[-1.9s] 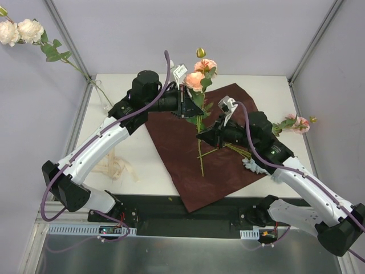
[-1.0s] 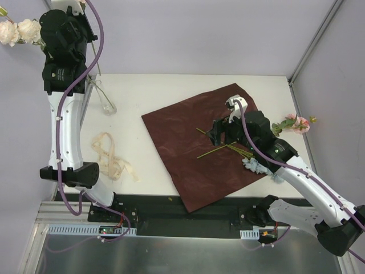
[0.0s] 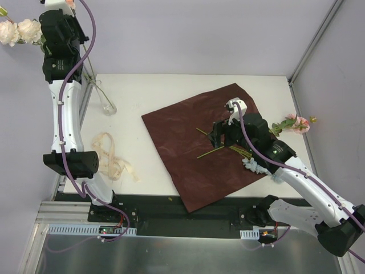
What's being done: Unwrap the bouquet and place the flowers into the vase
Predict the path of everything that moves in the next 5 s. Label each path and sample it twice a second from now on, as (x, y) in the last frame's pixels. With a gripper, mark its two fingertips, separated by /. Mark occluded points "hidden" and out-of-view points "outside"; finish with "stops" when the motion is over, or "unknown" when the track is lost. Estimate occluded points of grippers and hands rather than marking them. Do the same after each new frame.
peach rose stem: (76, 24) (76, 27) (75, 29) (73, 38) (75, 44) (75, 49) (75, 54) (74, 59) stops
robot's left gripper: (75, 24)/(75, 24) (75, 26)/(75, 25) (77, 33)/(77, 33) (79, 45)/(80, 45) (81, 52)/(81, 52) (78, 62)/(91, 58) (78, 71)/(98, 63) (111, 86)/(126, 81) (174, 142)/(184, 145) (175, 147)/(186, 151) (172, 147)/(184, 152)
robot's right gripper: (208, 135)/(223, 129) (207, 135)/(222, 129) (207, 135)/(221, 129) (206, 135)/(221, 129) (205, 136)/(220, 130) (204, 137)/(218, 131) (201, 140)/(216, 138) (222, 134)/(233, 142) (232, 150)/(238, 162) (238, 147)/(241, 158) (239, 146)/(241, 154)

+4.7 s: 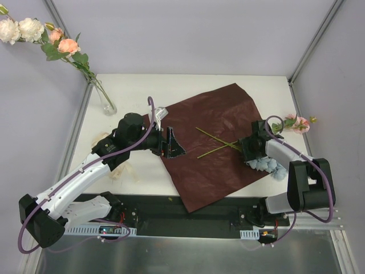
blue flower stem: (254, 158) (253, 155) (249, 143) (241, 117) (231, 107) (220, 109) (206, 108) (188, 98) (178, 93) (168, 95) (167, 95)
robot's left gripper: (174, 147)/(185, 151) (172, 147)/(183, 152) (171, 147)/(182, 152) (176, 138)/(188, 144) (191, 138)/(201, 140) (203, 136)/(207, 135) (207, 136)/(207, 136) (191, 126)/(191, 126) (184, 124)/(184, 124) (173, 121)/(177, 122) (174, 122)/(178, 124)
robot's right gripper: (238, 146)/(240, 156) (240, 147)/(241, 153) (244, 146)/(244, 146) (238, 125)/(238, 125) (217, 120)/(217, 120) (207, 129)/(207, 129) (204, 130)/(205, 129) (190, 146)/(195, 138) (179, 150)/(181, 148) stops

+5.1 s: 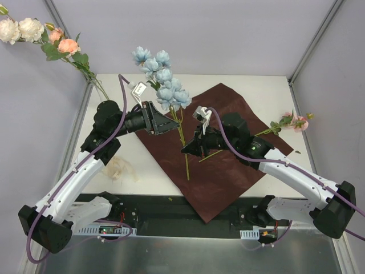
blue flower stem: (167, 95) (168, 96) (115, 50) (80, 35) (59, 26) (58, 27) (56, 31) (53, 36) (56, 42) (61, 50) (68, 55)
robot's left gripper: (175, 121)/(179, 123) (179, 120)/(179, 120) (145, 84)/(145, 84) (85, 47)/(86, 47) (69, 37)/(70, 37) (70, 36)/(70, 36) (76, 45)/(76, 45) (76, 52)/(76, 52) (79, 59)/(79, 59) (84, 68)/(85, 68) (82, 84)/(99, 73)
robot's right gripper: (181, 149)/(181, 149) (182, 151)/(182, 149) (190, 142)/(199, 132) (195, 144)/(204, 135) (196, 143)/(205, 135) (197, 143)/(206, 135) (197, 142)/(206, 135) (196, 143)/(206, 135) (196, 144)/(205, 137) stops

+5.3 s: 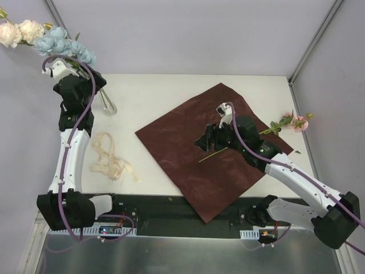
pink rose stem: (271, 131) (271, 131) (271, 131) (271, 131) (271, 131) (264, 117) (240, 97) (200, 90) (185, 91) (139, 51) (109, 16)
robot's left gripper: (80, 86)/(98, 73) (102, 93)/(118, 85) (167, 129)/(178, 131) (170, 139)/(181, 144) (168, 141)/(179, 145) (166, 142)/(179, 147) (170, 129)/(183, 133) (180, 112)/(192, 114) (187, 110)/(190, 110) (163, 79)/(164, 79) (108, 20)/(109, 20)
robot's right gripper: (195, 142)/(206, 139) (221, 132)/(232, 137) (236, 134)/(244, 142) (243, 137)/(250, 144) (246, 138)/(249, 141) (250, 138)/(250, 138) (225, 120)/(225, 120) (196, 129)/(196, 129) (188, 136)/(188, 136) (190, 133)/(202, 125) (203, 131)/(216, 126)

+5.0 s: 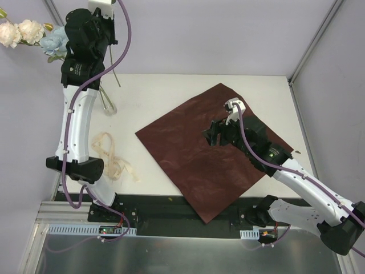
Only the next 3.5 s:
peach rose stem: (74, 60) (74, 60) (74, 60) (74, 60) (74, 60) (78, 59) (84, 58) (87, 58)
pink rose stem: (107, 14) (97, 12) (89, 10) (87, 12) (87, 19) (87, 28) (88, 39) (89, 45)
cream rose stem: (43, 47) (43, 47) (43, 47) (43, 47) (43, 47) (46, 43) (57, 37) (62, 35)
robot's left gripper: (108, 20)/(109, 20) (95, 15)/(95, 15) (91, 13)/(91, 13) (89, 16)/(89, 16) (89, 25)/(90, 25) (89, 37)/(89, 37) (89, 50)/(90, 50) (93, 61)/(93, 61)
robot's right gripper: (203, 132)/(217, 127) (202, 134)/(215, 129) (202, 135)/(215, 131) (201, 135)/(214, 131) (201, 135)/(214, 131) (202, 135)/(215, 131) (201, 137)/(213, 133) (199, 138)/(212, 134)

